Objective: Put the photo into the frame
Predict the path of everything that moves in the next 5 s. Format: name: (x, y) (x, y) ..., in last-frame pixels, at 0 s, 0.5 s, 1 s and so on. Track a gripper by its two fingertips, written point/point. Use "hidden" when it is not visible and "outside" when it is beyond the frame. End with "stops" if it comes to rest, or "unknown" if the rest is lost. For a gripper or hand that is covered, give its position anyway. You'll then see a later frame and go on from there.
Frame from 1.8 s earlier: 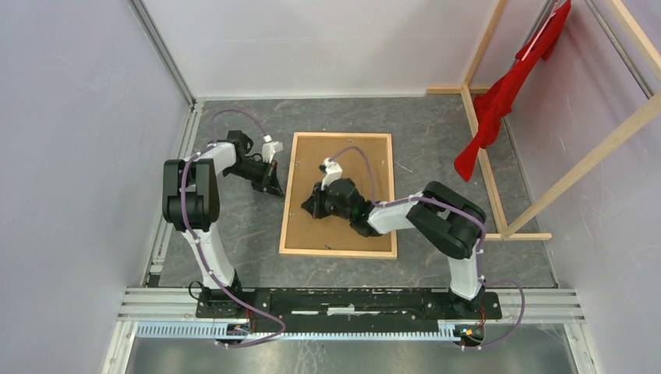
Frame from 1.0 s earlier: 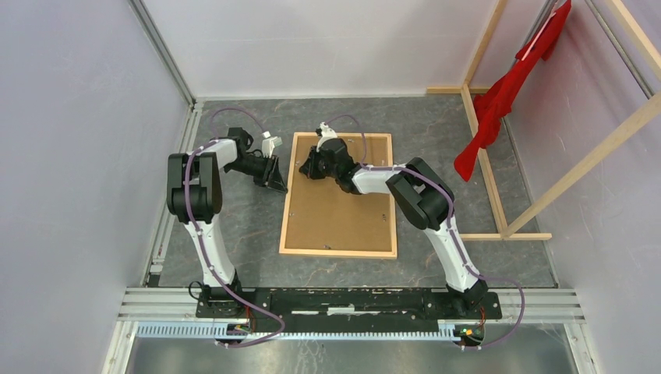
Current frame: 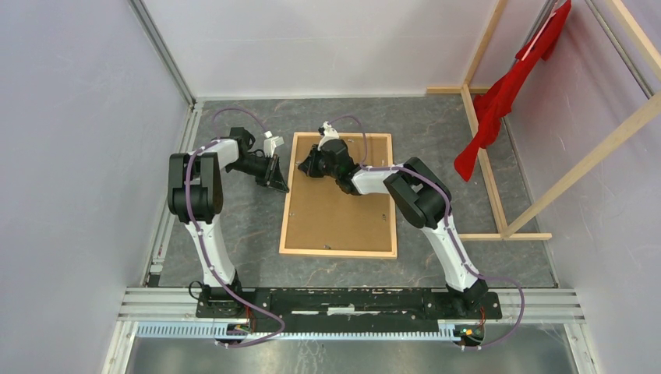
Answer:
wooden picture frame: (340, 193) (340, 193) (340, 193) (340, 193) (340, 193) (340, 190) (333, 187) (333, 187) (334, 189) (341, 200) (347, 209)
robot's left gripper: (288, 191)/(289, 191) (288, 191)/(289, 191) (288, 191)/(289, 191) (279, 194)/(281, 195) (279, 212)/(282, 214) (301, 232)/(304, 239) (290, 212)/(298, 229) (240, 147)/(250, 150) (256, 169)/(261, 170) (263, 211)/(266, 214) (258, 196)/(265, 200)
robot's right gripper: (301, 166)/(301, 166) (299, 164)/(299, 164) (298, 163)/(298, 163) (332, 147)/(352, 148) (381, 164)/(404, 170) (328, 134)/(349, 135) (339, 131)/(362, 133) (382, 179)/(408, 182) (389, 209)/(412, 215) (393, 179)/(416, 187) (401, 163)/(425, 169)

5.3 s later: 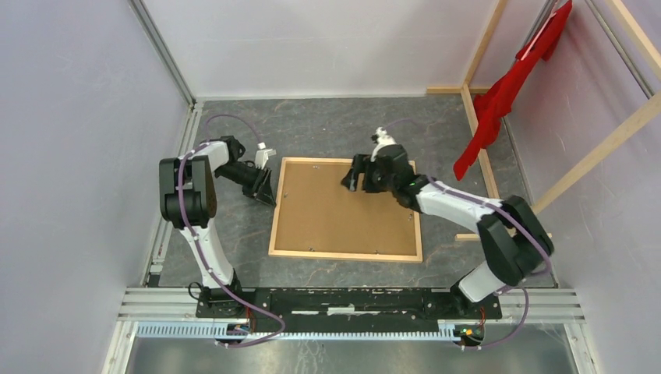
wooden picture frame: (347, 209) (347, 209) (347, 209) (347, 209) (347, 209) (347, 209) (347, 209) (343, 204) (337, 196) (331, 190) (329, 188)
robot's left gripper: (272, 204)/(276, 205) (275, 205)/(277, 205) (276, 205)/(276, 205) (276, 205)/(276, 205) (276, 205)/(276, 205) (276, 205)/(276, 205) (270, 204)/(272, 204) (264, 213)/(268, 215) (269, 219)/(273, 223) (277, 242)/(284, 253) (264, 181)/(273, 191)
robot's right gripper: (344, 181)/(363, 181) (295, 189)/(305, 189) (285, 196)/(293, 196) (282, 194)/(289, 194) (280, 194)/(286, 194) (280, 194)/(285, 194) (313, 173)/(330, 175) (400, 189)/(423, 197) (384, 171)/(407, 177) (338, 133)/(361, 135) (370, 147)/(395, 150)

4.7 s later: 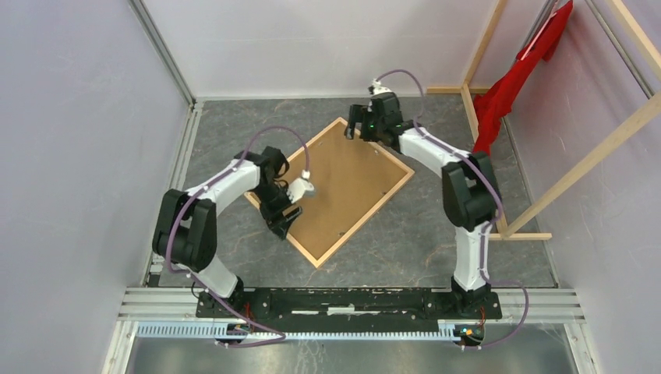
wooden picture frame: (329, 188) (329, 188) (335, 191) (343, 197) (348, 202) stops
robot's left gripper: (277, 223)/(284, 238) (245, 164)/(253, 167) (258, 183)/(261, 184) (275, 215)/(278, 217) (275, 203)/(282, 209) (287, 213)/(288, 214) stops
robot's right gripper: (348, 133)/(372, 134) (377, 185)/(402, 187) (376, 208)/(399, 212) (380, 187)/(403, 193) (386, 175)/(406, 177) (319, 222)/(332, 220) (291, 220)/(301, 218) stops

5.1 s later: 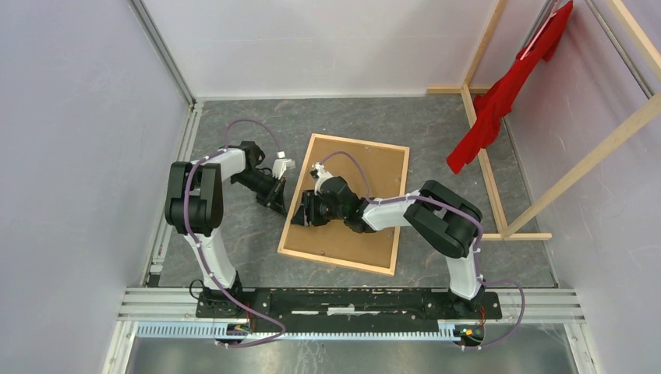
robot's left gripper: (286, 215)/(287, 215) (286, 215)/(287, 215) (286, 215)/(287, 215) (285, 216)/(285, 216) (282, 219)/(282, 220) (289, 231)/(290, 232) (295, 249)/(300, 260) (264, 205)/(271, 215) (264, 192)/(268, 192) (270, 186)/(273, 186) (274, 186)/(276, 186)
robot's right gripper: (292, 221)/(301, 220) (288, 218)/(297, 217) (287, 217)/(296, 216) (306, 204)/(320, 203) (384, 177)/(409, 182) (374, 171)/(397, 175) (344, 156)/(367, 157) (365, 175)/(388, 177) (318, 172)/(336, 168) (288, 182)/(300, 178) (282, 189)/(293, 185)

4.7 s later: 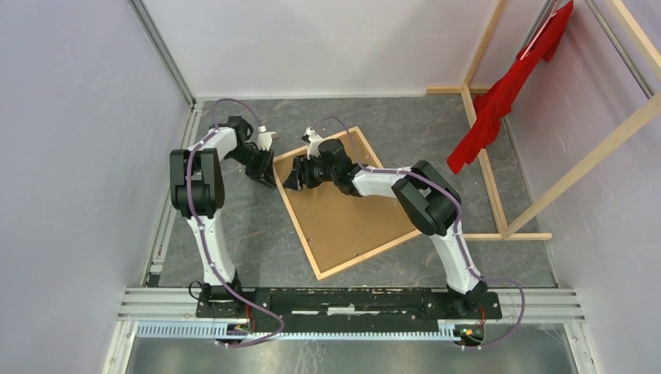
robot's left gripper: (274, 186)/(276, 186) (274, 186)/(276, 186) (274, 186)/(276, 186) (274, 186)/(276, 186) (274, 186)/(276, 186) (274, 186)/(276, 186) (275, 186)/(276, 186) (273, 184)/(274, 184) (275, 206)/(278, 207) (277, 197)/(280, 198) (286, 214)/(288, 216)
robot's right gripper: (284, 186)/(296, 182) (279, 188)/(290, 184) (278, 190)/(288, 186) (279, 192)/(289, 188) (277, 194)/(287, 190) (277, 191)/(287, 188) (275, 190)/(285, 188) (294, 176)/(310, 174) (357, 143)/(379, 145) (360, 151)/(383, 153) (349, 141)/(369, 145)

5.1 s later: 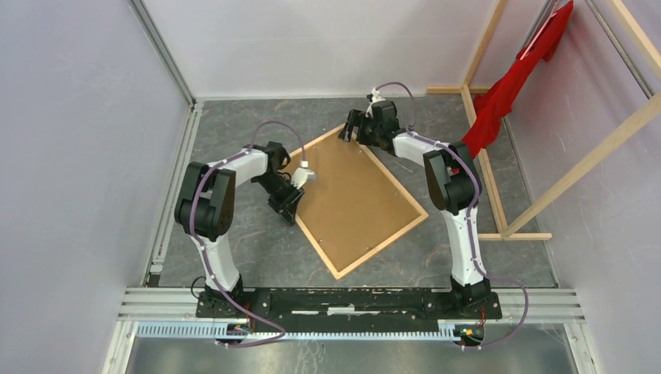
wooden picture frame: (346, 196) (342, 201) (340, 210) (340, 218) stops
robot's left gripper: (292, 222)/(294, 225) (300, 240)/(307, 253) (270, 166)/(279, 176) (266, 191)/(272, 193) (270, 196)/(272, 197) stops
robot's right gripper: (339, 137)/(358, 140) (314, 143)/(332, 142) (303, 156)/(320, 155) (320, 149)/(340, 148) (288, 186)/(301, 184) (280, 187)/(292, 187) stops

